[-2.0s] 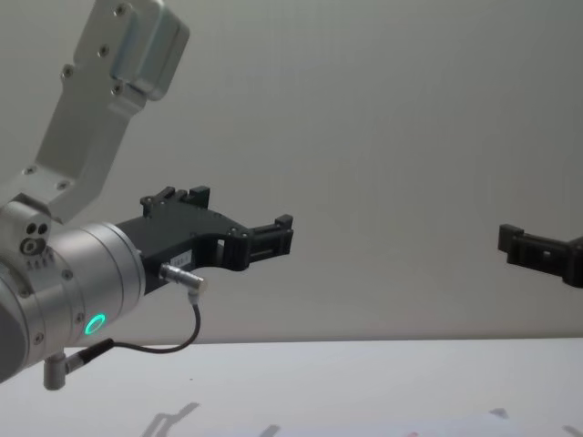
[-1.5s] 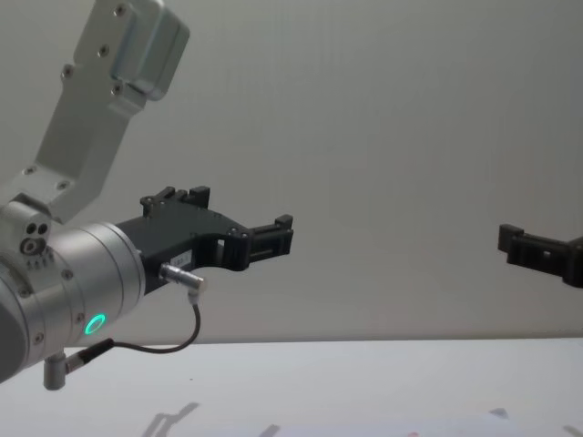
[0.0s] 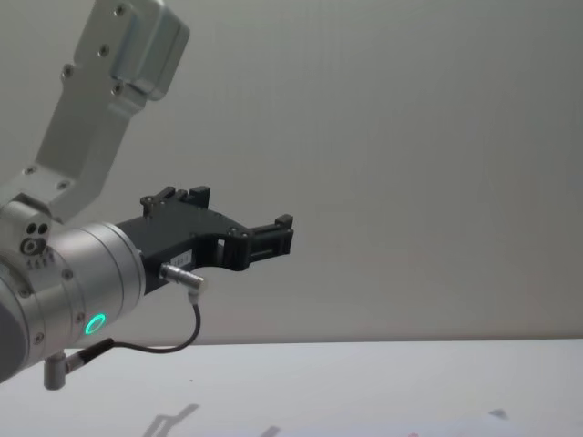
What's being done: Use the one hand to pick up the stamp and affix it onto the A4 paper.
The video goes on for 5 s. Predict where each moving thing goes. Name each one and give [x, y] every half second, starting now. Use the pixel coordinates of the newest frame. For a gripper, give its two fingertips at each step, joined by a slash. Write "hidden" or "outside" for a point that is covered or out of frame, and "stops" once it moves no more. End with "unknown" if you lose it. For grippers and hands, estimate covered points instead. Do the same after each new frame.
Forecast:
wooden stamp: hidden hidden hidden hidden hidden [581, 428] [579, 420] [544, 394] [475, 386] hidden hidden
right gripper: outside outside outside [571, 431]/[581, 403] [574, 435]/[581, 410] outside [578, 428]/[581, 418] [530, 398]/[554, 387] [462, 391]/[486, 378] [430, 407]/[454, 399] [399, 424]/[422, 420]

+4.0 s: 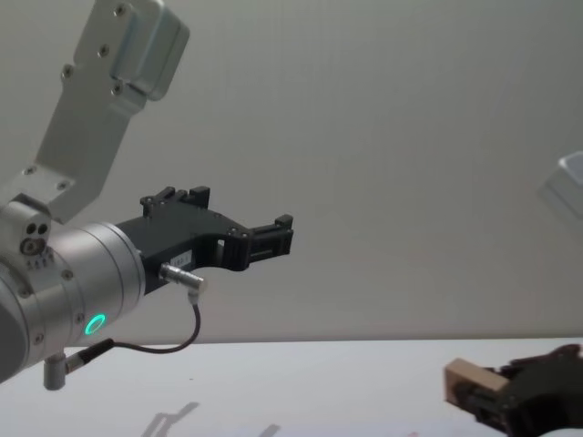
wooden stamp: [475, 386] hidden hidden hidden hidden [426, 409] [504, 391] [578, 378] hidden hidden hidden
right gripper: [462, 391]/[486, 378] [430, 407]/[454, 399] [399, 424]/[422, 420] [374, 435]/[397, 433] [380, 426]/[401, 413] [414, 413]/[436, 396] [494, 396]/[515, 382] [578, 386]/[581, 375] outside outside outside

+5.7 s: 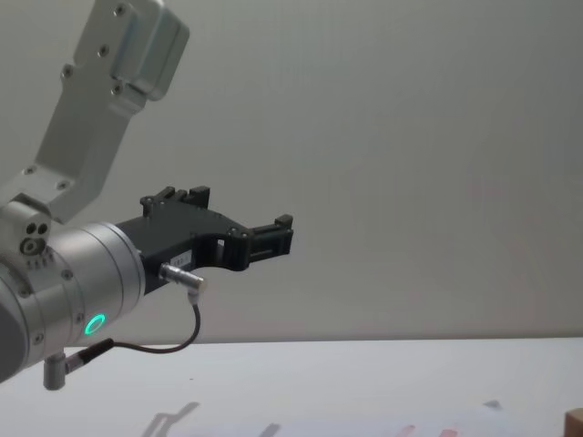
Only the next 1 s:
wooden stamp: [578, 427] [561, 431] [553, 432]

